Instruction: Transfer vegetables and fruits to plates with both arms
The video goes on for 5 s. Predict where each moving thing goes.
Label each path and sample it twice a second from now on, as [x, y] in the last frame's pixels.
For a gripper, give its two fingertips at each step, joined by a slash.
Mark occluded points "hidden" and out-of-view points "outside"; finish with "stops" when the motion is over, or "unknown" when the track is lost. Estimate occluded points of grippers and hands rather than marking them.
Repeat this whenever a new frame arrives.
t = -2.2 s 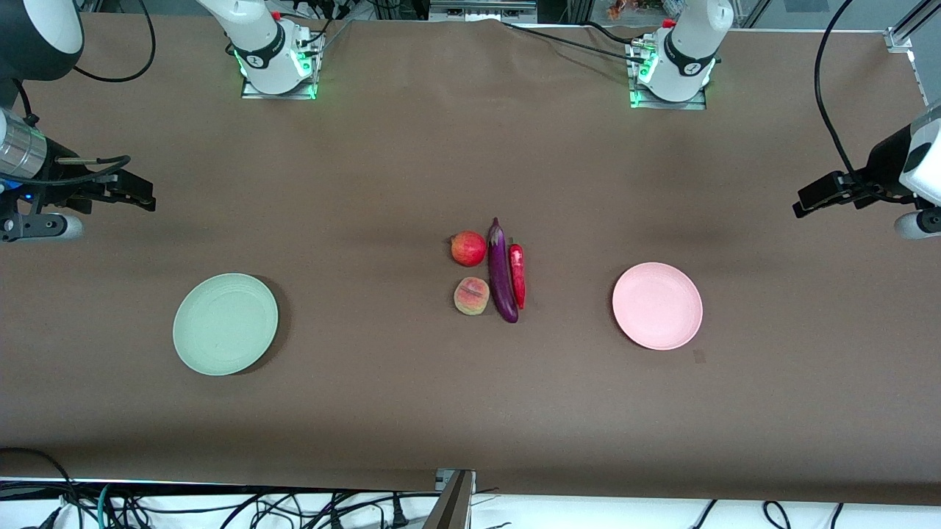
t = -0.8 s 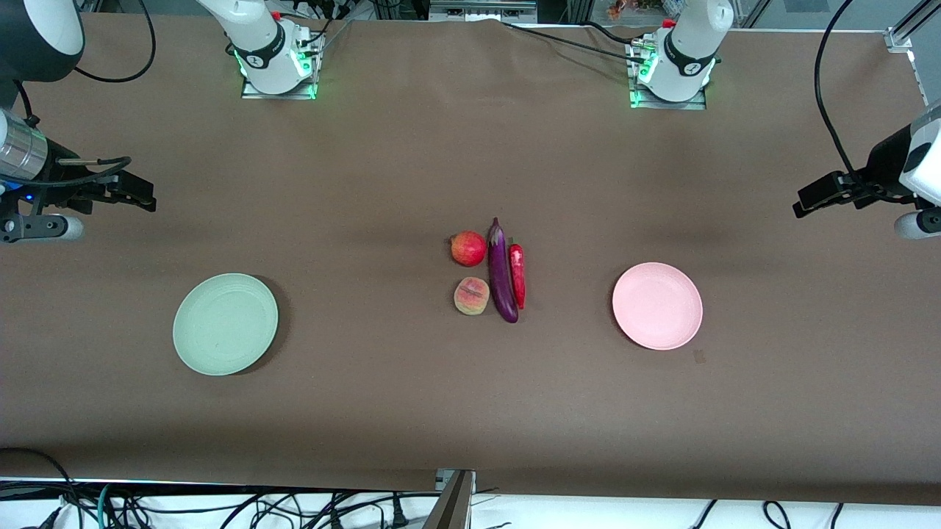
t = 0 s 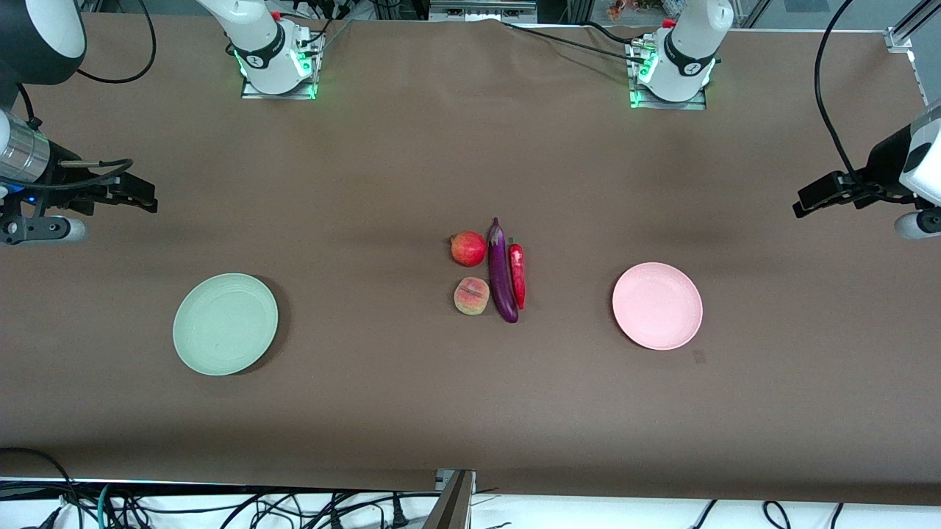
robot's left gripper: [796, 212]/[850, 203] [796, 212]/[850, 203] [787, 211]/[842, 203] [783, 210]/[838, 203] [789, 208]/[848, 206] [791, 208]/[849, 206] [774, 203]/[832, 205] [758, 199]/[814, 203] [713, 198]/[766, 205] [649, 205]/[696, 216] [551, 244]/[594, 245]
robot's right gripper: [94, 210]/[152, 208] [97, 211]/[155, 208] [96, 213]/[155, 210] [111, 221]/[167, 218] [118, 226]/[172, 223] [133, 232]/[185, 229] [208, 250]/[256, 249] [325, 246]/[371, 249] [400, 248]/[442, 254] [431, 254]/[470, 259] [444, 250]/[482, 254]

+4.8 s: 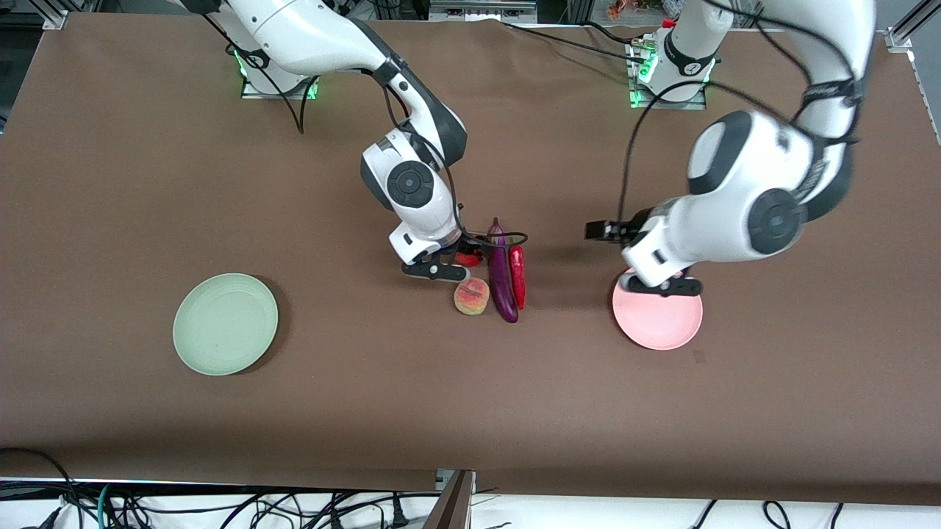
red apple: [468, 248] [468, 248] [468, 248] [468, 248] [464, 249] [449, 253] [393, 262] [287, 283] [215, 300] [202, 315] [199, 319]
red chili pepper: [518, 275] [518, 275] [518, 275] [518, 275] [521, 277] [536, 287] [584, 300] [659, 309] [671, 310] stops
robot's left gripper: [591, 233]/[635, 237] [516, 264]/[556, 265] [505, 279]/[542, 278] [510, 279]/[542, 278] [513, 277]/[532, 276] [517, 278]/[528, 278] [573, 308]/[584, 307] [657, 313]/[669, 315] [664, 311]/[674, 314] [655, 312]/[680, 318] [620, 302]/[656, 308]
robot's right gripper: [439, 253]/[478, 258] [444, 250]/[482, 254] [447, 252]/[485, 256] [450, 256]/[486, 259] [454, 256]/[485, 259] [442, 262]/[472, 266] [377, 265]/[411, 268] [263, 295]/[298, 293] [192, 315]/[227, 308] [186, 329]/[219, 322] [182, 336]/[215, 328]

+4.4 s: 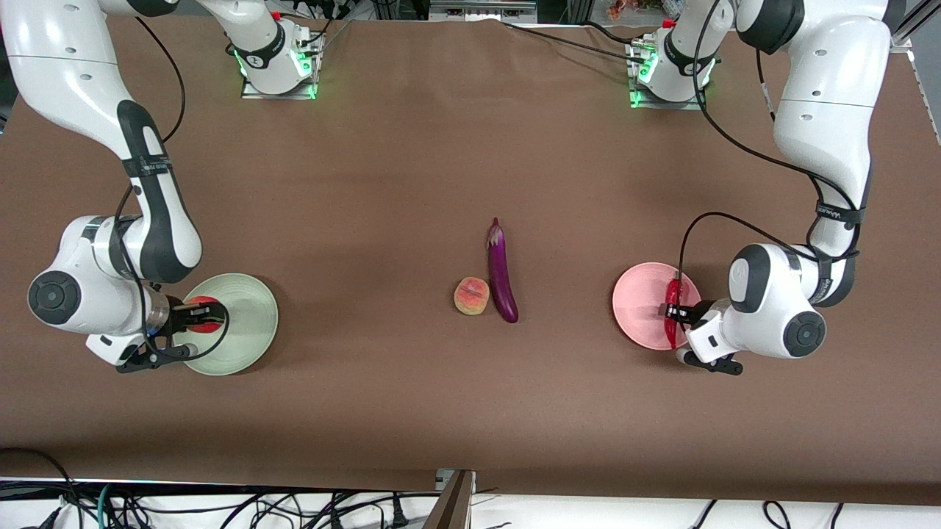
purple eggplant: [501, 272] [501, 272] [501, 272] [501, 272] [501, 272] [507, 271] [520, 274] [594, 290] [636, 295] [644, 295] [647, 294]
robot's left gripper: [660, 311]/[680, 316] [629, 305]/[665, 312] [564, 282]/[602, 280] [519, 265]/[556, 256] [491, 264]/[526, 253] [483, 257]/[516, 248] [504, 257]/[518, 254] [587, 274]/[600, 273] [629, 274]/[642, 276] [636, 274]/[648, 276] [638, 275]/[665, 279]
robot's right gripper: [185, 327]/[219, 320] [183, 335]/[216, 327] [176, 337]/[212, 328] [167, 343]/[209, 333] [216, 340]/[256, 329] [293, 323]/[334, 318] [363, 305]/[403, 307] [421, 291]/[459, 297] [445, 284]/[482, 291] [449, 286]/[486, 292] [451, 290]/[488, 295]

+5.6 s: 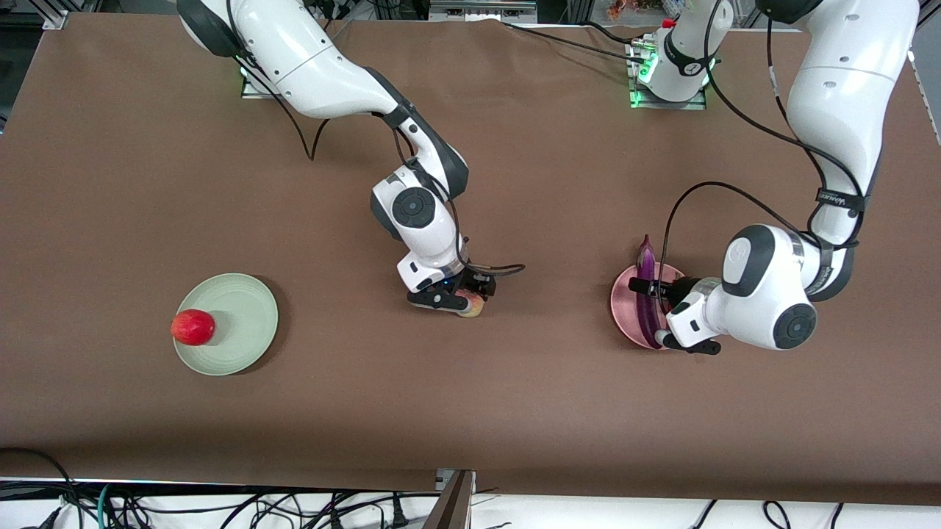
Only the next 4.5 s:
peach: [468, 298] [372, 311] [259, 322] [227, 319] [246, 319] stops
robot's left gripper: [631, 282]/[666, 289] [680, 262]/[723, 273] [745, 216]/[805, 227] [761, 194]/[824, 203] [768, 171]/[834, 181] [768, 179]/[828, 182] [776, 180]/[836, 183] [787, 187]/[849, 189] stops
robot's right gripper: [454, 294]/[483, 298] [374, 302]/[406, 309] [240, 318]/[274, 317] [218, 317]/[249, 313] [232, 319]/[262, 316] [205, 324]/[246, 319] [156, 302]/[207, 294] [116, 235]/[174, 227] [75, 204]/[137, 200] [83, 200]/[143, 195]

